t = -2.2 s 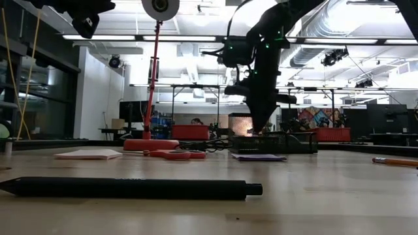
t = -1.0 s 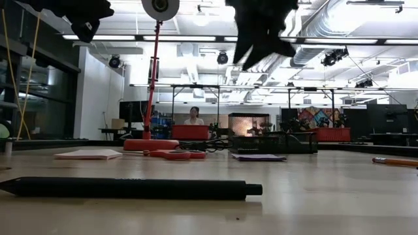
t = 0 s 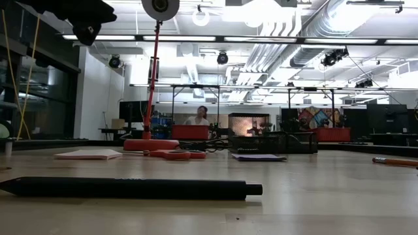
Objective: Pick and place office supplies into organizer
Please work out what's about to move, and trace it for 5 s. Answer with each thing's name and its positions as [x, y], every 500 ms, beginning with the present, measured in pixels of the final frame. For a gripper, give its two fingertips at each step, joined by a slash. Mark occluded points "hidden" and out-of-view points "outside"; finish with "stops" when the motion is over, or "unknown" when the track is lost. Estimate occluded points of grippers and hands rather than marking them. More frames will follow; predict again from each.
black pen: [131, 188] [131, 188] [131, 188] [131, 188] [131, 188] [131, 188] [131, 188] [131, 188] [131, 188] [129, 170] [127, 147]
robot's left gripper: [116, 18]/[114, 13] [116, 25]/[114, 20] [112, 23]/[109, 18] [107, 25]/[103, 20] [117, 36]/[116, 31] [119, 40]/[118, 37] stops
robot's right gripper: outside outside outside/[249, 15] outside outside/[204, 5] [199, 53]/[195, 66] [142, 98]/[144, 104] [102, 153]/[114, 158] [124, 198]/[136, 190] [148, 225]/[153, 217] [134, 155]/[135, 155]

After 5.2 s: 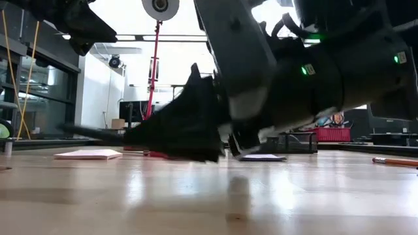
robot's left gripper: [117, 41]/[116, 37] [116, 39]/[114, 35] [107, 32]/[103, 27] [94, 46]/[79, 27] [118, 8]/outside [145, 20]/outside [178, 20]/outside [197, 13]/outside [207, 8]/outside [210, 8]/outside [210, 13]/outside
robot's right gripper: [130, 140]/[130, 140] [163, 19]/[164, 20] outside outside outside outside outside outside outside outside outside

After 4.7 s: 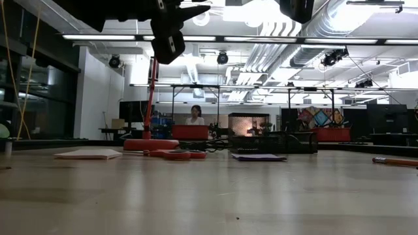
robot's left gripper: [210, 9]/outside [211, 13]/outside [210, 1]/outside outside [205, 0]/outside outside outside outside outside outside outside

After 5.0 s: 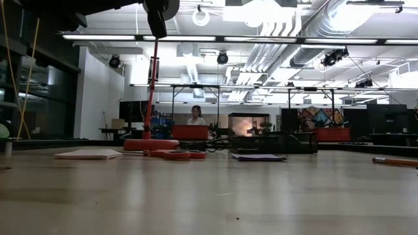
black pen: hidden [217, 3] [236, 33] [255, 63] [250, 90] [240, 110] [234, 121] [244, 125] [251, 129] stops
robot's left gripper: outside [195, 6]/outside [159, 34]/[159, 21] [153, 23]/[153, 10] [152, 16]/[151, 3] [153, 15]/[151, 1] [153, 14]/[151, 0] [154, 16]/[152, 2] [156, 23]/[155, 10] [157, 31]/[156, 18] [161, 45]/[161, 33]
robot's right gripper: outside outside [260, 12]/[261, 13] [258, 45]/[259, 45] [239, 76]/[240, 77] [231, 93]/[232, 94] [227, 96]/[229, 96] [222, 81]/[224, 83] [224, 58]/[225, 61] [247, 48]/[250, 54] outside

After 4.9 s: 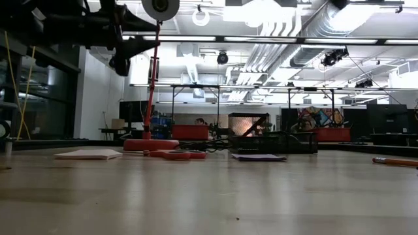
robot's left gripper: [160, 42]/[160, 30] [161, 44]/[161, 31] [160, 41]/[158, 28] [160, 48]/[159, 35] [160, 49]/[159, 36] [160, 52]/[159, 39] [160, 52]/[160, 39] stops
robot's right gripper: outside outside outside outside outside outside outside outside outside [342, 4]/[343, 23] [351, 73]/[354, 91]

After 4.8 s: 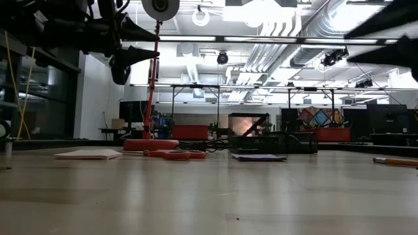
robot's left gripper: [160, 53]/[160, 41] [160, 57]/[160, 45] [159, 62]/[160, 50] [158, 63]/[160, 52] [157, 67]/[159, 56] stops
robot's right gripper: [347, 40]/[349, 61] [369, 103]/[373, 118] [401, 131]/[408, 140] outside [412, 100]/outside outside [408, 30]/outside outside [357, 49]/[358, 56] [401, 90]/[405, 99] outside

